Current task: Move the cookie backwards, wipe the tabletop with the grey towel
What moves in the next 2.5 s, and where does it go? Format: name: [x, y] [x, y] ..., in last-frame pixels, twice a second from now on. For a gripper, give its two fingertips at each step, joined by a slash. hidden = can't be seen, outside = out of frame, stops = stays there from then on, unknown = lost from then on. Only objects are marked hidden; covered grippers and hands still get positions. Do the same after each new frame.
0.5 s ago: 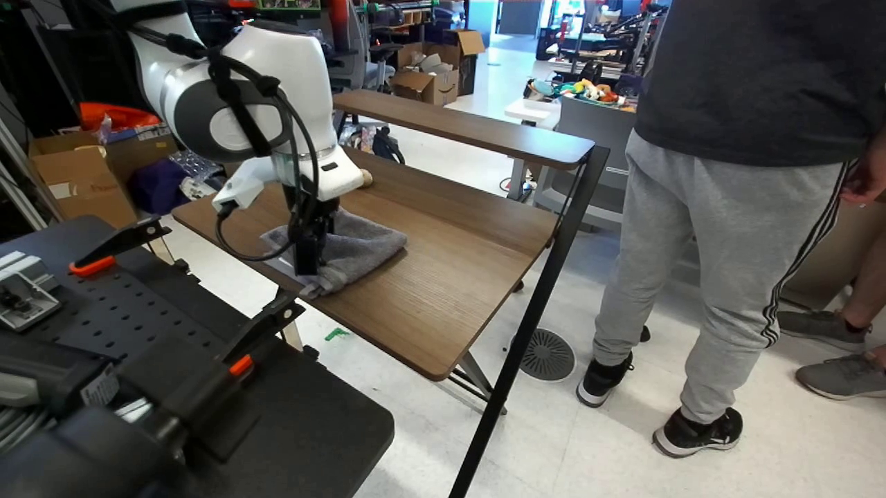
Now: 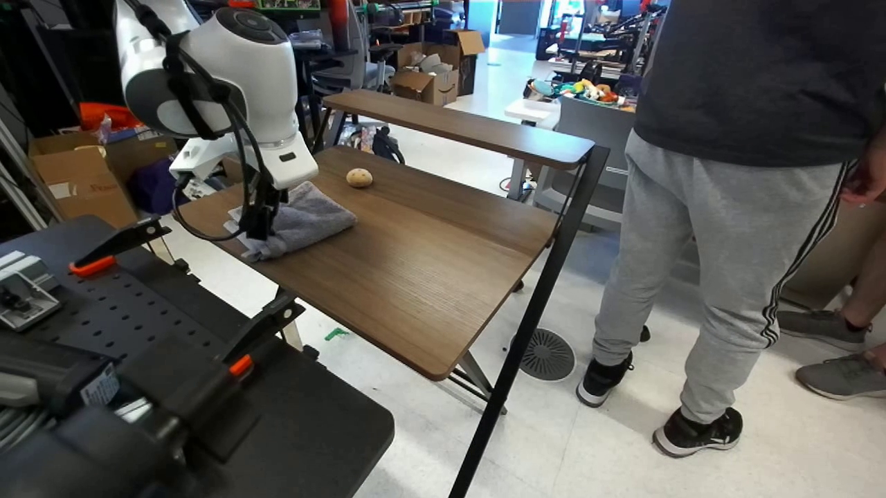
grey towel: [287, 221] [322, 220] [384, 225] [449, 231] [440, 221] [436, 216]
gripper: [268, 237]/[281, 202] [276, 241]/[291, 207] [363, 245]/[381, 212] [442, 254]/[465, 221] [436, 245]/[461, 214] [393, 214]/[414, 184]

